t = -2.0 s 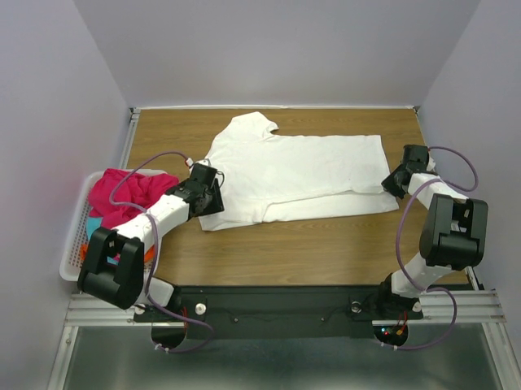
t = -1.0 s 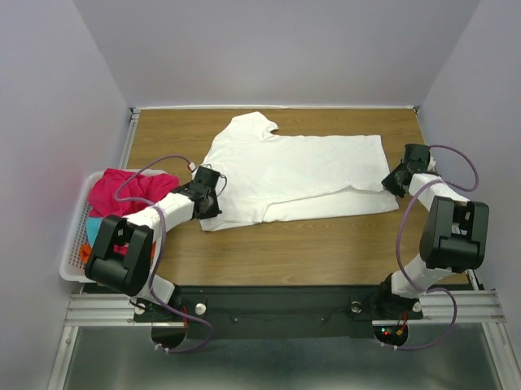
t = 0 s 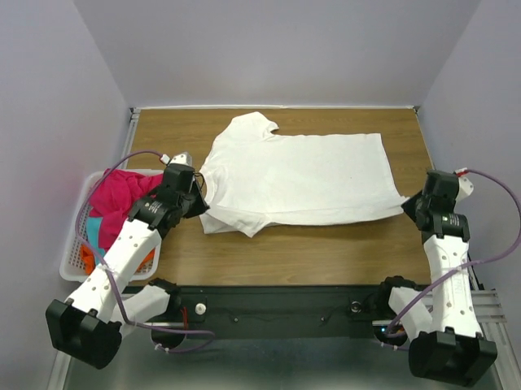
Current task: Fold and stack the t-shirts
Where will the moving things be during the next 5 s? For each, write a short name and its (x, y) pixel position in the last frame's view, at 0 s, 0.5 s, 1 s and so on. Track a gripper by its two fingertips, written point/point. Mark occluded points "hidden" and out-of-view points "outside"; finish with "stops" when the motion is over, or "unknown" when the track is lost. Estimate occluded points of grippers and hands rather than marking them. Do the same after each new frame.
robot's left gripper: (206, 205)/(206, 205) (206, 213)/(206, 213) (208, 213)/(208, 213) (211, 205)/(211, 205) (213, 201)/(213, 201) (213, 200)/(213, 200) (216, 198)/(216, 198) (223, 190)/(223, 190) (232, 182)/(232, 182) (237, 177)/(237, 177) (242, 173)/(242, 173)
robot's right gripper: (412, 206)/(412, 206) (408, 222)/(408, 222) (410, 217)/(410, 217) (406, 207)/(406, 207) (400, 205)/(400, 205) (396, 204)/(396, 204) (392, 194)/(398, 198) (388, 178)/(404, 190) (380, 187)/(396, 199) stops

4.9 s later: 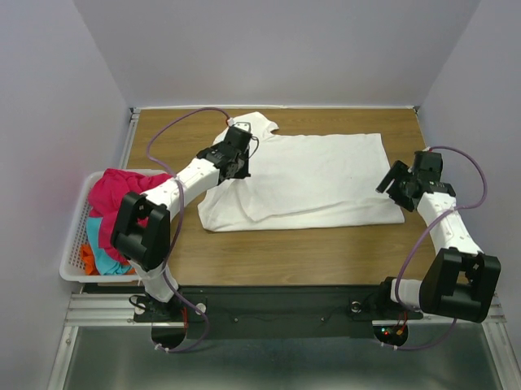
robot's left gripper: (242, 172)/(242, 172) (244, 168)/(244, 168) (243, 164)/(243, 164) (242, 165)/(242, 165) (237, 163)/(237, 163) (232, 165)/(232, 165) (222, 169)/(243, 168) (198, 202)/(221, 199) (193, 216)/(210, 212) (201, 221)/(205, 220) (203, 220)/(203, 220)
robot's right gripper: (377, 189)/(394, 200) (376, 189)/(393, 201) (386, 187)/(402, 199) (387, 195)/(398, 203) (394, 197)/(394, 197) (395, 196)/(395, 196) (390, 188)/(399, 194) (320, 182)/(330, 181) (284, 198)/(291, 193) (286, 206)/(290, 202) (287, 207)/(289, 205)

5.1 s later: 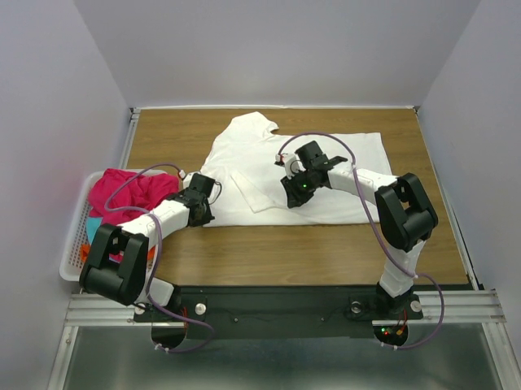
robot's left gripper: (203, 220)/(203, 220) (202, 221)/(202, 221) (198, 222)/(204, 221) (205, 199)/(216, 196) (215, 213)/(219, 212) (215, 217)/(219, 216) (216, 217)/(220, 216) (206, 223)/(209, 222) (196, 216)/(217, 209) (203, 223)/(216, 218) (198, 222)/(207, 217)
robot's right gripper: (287, 207)/(289, 205) (290, 194)/(290, 194) (291, 195)/(297, 190) (257, 197)/(260, 193) (255, 207)/(258, 203) (262, 199)/(262, 199) (275, 184)/(275, 184) (285, 171)/(289, 168) (352, 168)/(364, 169) (386, 200)/(394, 206) (400, 208)/(405, 216)

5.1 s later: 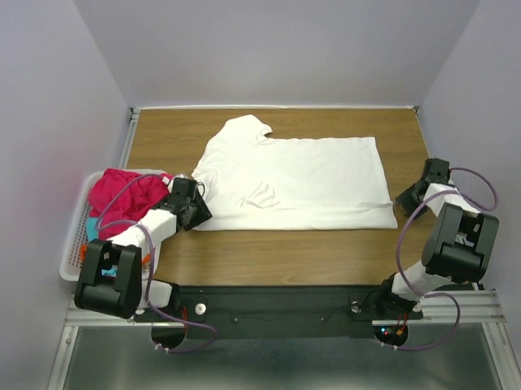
white t-shirt: (288, 179) (287, 180) (286, 179) (286, 179) (287, 179) (289, 183) (289, 184) (289, 186) (291, 194) stops
robot's left gripper: (197, 222)/(208, 216) (191, 206)/(212, 199) (192, 214)/(212, 208) (193, 219)/(212, 212) (201, 222)/(212, 217) (198, 230)/(209, 222) (208, 161)/(223, 156) (211, 187)/(223, 185) (197, 184)/(221, 180) (203, 157)/(219, 157) (208, 158)/(219, 159)
robot's right gripper: (400, 206)/(406, 213) (361, 189)/(368, 192) (358, 210)/(359, 211) (367, 194)/(369, 195) (381, 214)/(383, 215) (393, 225)/(396, 229) (363, 170)/(370, 174) (361, 188)/(369, 192) (369, 184)/(382, 190) (369, 159)/(382, 164) (368, 161)/(381, 165)

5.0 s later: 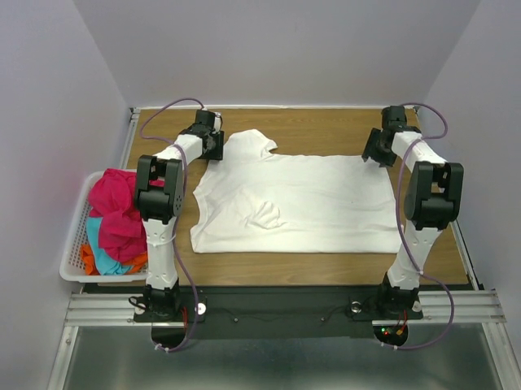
white t-shirt: (291, 198) (291, 198) (291, 198) (291, 197) (291, 197) (290, 195) (290, 196) (290, 200) (290, 204) (290, 210) (290, 213)
robot's left gripper: (208, 158)/(219, 159) (214, 159)/(217, 159) (215, 159)/(216, 159) (215, 159)/(216, 159) (216, 158)/(217, 158) (214, 157)/(215, 157) (207, 153)/(208, 153) (202, 162)/(203, 162) (198, 171)/(200, 171) (197, 181)/(198, 181) (197, 197)/(199, 197)
robot's right gripper: (368, 161)/(381, 165) (382, 158)/(393, 161) (373, 153)/(382, 154) (375, 153)/(380, 153) (377, 151)/(377, 151) (379, 147)/(379, 147) (383, 146)/(383, 146) (387, 154)/(387, 154) (395, 162)/(395, 162) (395, 178)/(395, 178) (395, 188)/(395, 188)

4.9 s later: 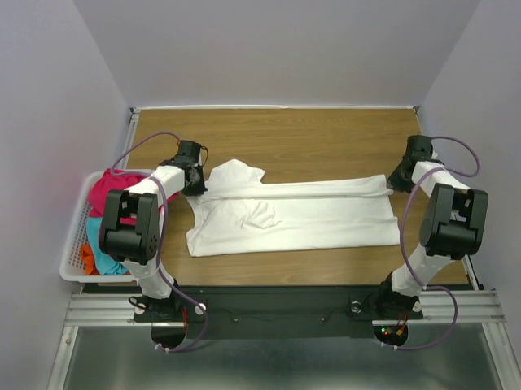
robot's left gripper: (197, 194)/(198, 194) (189, 200)/(205, 198) (188, 172)/(212, 169) (204, 165)/(224, 165) (216, 169)/(228, 170) (224, 169)/(225, 169) (222, 181)/(223, 181) (227, 215)/(229, 215) (220, 242)/(241, 239) (217, 207)/(235, 205) (207, 209)/(223, 205)
robot's right gripper: (395, 188)/(395, 188) (393, 192)/(396, 195) (359, 163)/(369, 167) (275, 167)/(283, 170) (258, 170)/(265, 174) (256, 175)/(256, 175) (256, 181)/(256, 181) (262, 216)/(263, 216) (274, 230)/(280, 227) (287, 198)/(292, 196) (336, 178)/(343, 180)

